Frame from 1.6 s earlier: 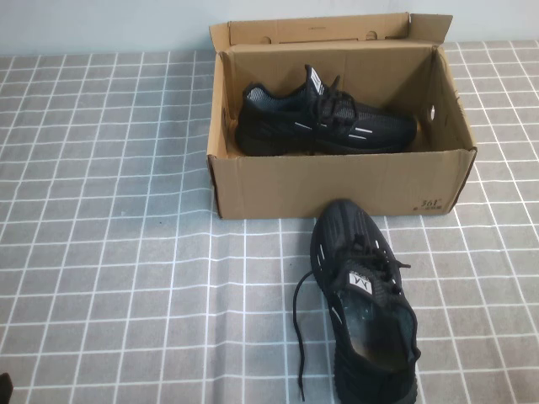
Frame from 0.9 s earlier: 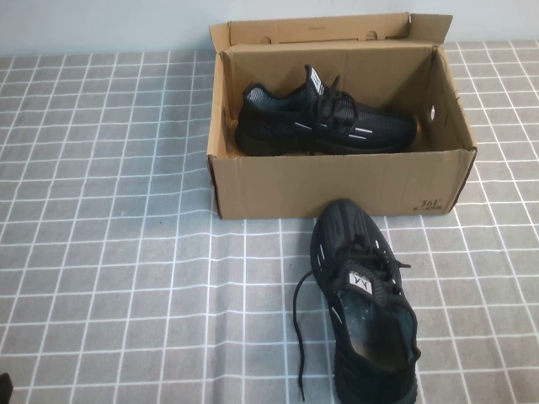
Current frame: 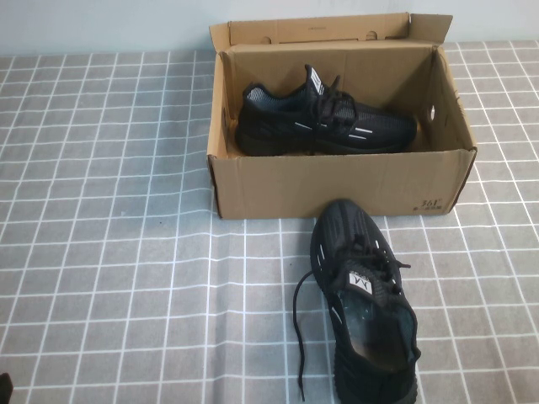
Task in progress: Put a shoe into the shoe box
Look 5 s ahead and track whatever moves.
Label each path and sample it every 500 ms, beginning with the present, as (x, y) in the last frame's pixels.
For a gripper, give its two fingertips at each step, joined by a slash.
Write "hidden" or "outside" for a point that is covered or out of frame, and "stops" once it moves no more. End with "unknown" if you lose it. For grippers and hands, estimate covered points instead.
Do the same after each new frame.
robot's right gripper: outside outside outside outside (440, 248)/(440, 248) (366, 324)/(366, 324) (366, 313)/(378, 280) (339, 311)/(351, 275) (359, 300)/(368, 257) (359, 293)/(368, 252) (367, 282)/(372, 263)

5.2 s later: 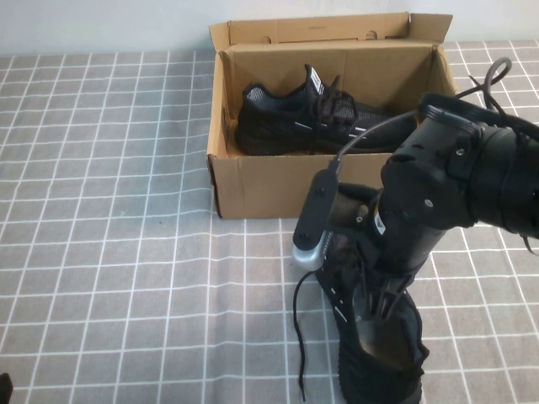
black sneaker: (369, 307) (397, 274) (402, 261) (397, 263) (390, 270) (392, 257) (411, 215) (430, 173) (413, 146) (381, 150) (378, 148)
robot's left gripper: (2, 383)/(2, 383) (2, 383)/(2, 383) (2, 383)/(2, 383) outside outside (93, 260)/(93, 260) (206, 192)/(206, 192) (239, 159)/(239, 159) (245, 125)/(245, 125) (257, 89)/(270, 126) (310, 118)/(320, 158)
robot's right gripper: (375, 279)/(376, 276) (418, 230)/(418, 229) (399, 187)/(399, 186) (395, 187)/(396, 186) (384, 192)/(384, 191) (380, 194)/(381, 193) (397, 190)/(397, 189) (439, 107)/(440, 106) (405, 72)/(405, 71) (377, 93)/(377, 92) (378, 93)/(378, 92)

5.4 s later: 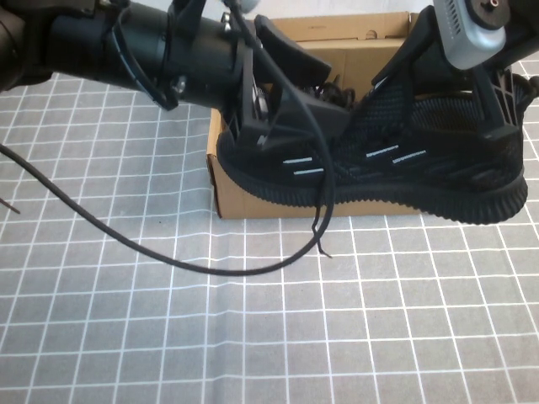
black sneaker: (379, 149) (378, 153) (377, 157) (376, 162) (383, 154) (371, 154) (362, 114) (356, 64) (350, 13) (351, 64) (352, 110)
robot's left gripper: (329, 81)/(342, 122) (330, 62)/(344, 118) (333, 106)/(344, 155) (336, 144)/(344, 189) (340, 151)/(344, 170) (334, 154)/(336, 160) (318, 88)/(318, 92) (324, 71)/(324, 74) outside (337, 47)/(337, 50) (332, 111)/(332, 114)
robot's right gripper: (378, 94)/(378, 93) (375, 102)/(375, 101) (356, 115)/(356, 114) (357, 116)/(357, 115) (359, 115)/(359, 114) (365, 126)/(365, 100) (469, 34)/(474, 24) outside outside stops

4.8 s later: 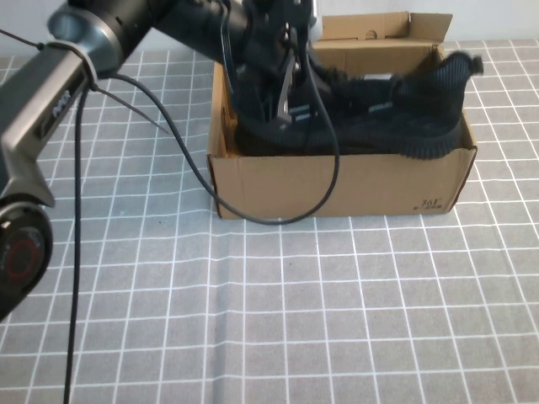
black sneaker: (354, 110) (349, 109) (347, 121) (344, 131) (344, 136) (340, 142) (336, 146) stops
robot's left gripper: (337, 92)/(337, 95) (333, 96)/(333, 98) (331, 100)/(331, 103) (334, 125)/(334, 127) (337, 137)/(337, 139) (339, 129)/(341, 145) (335, 46)/(341, 76) (325, 4)/(325, 4) outside (89, 47)/(89, 47) (15, 267)/(15, 267)

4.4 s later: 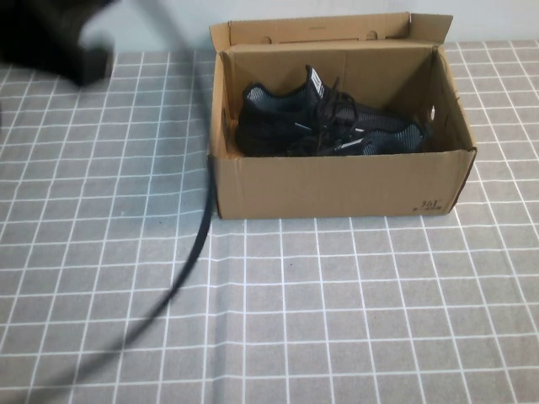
robot's left gripper: outside (15, 237)/(15, 237) (57, 340)/(57, 340) (79, 363)/(79, 363) (79, 364)/(79, 364) (80, 364)/(80, 364) (80, 364)/(80, 364) (80, 364)/(80, 364) (80, 364)/(80, 364) (52, 347)/(52, 347) outside

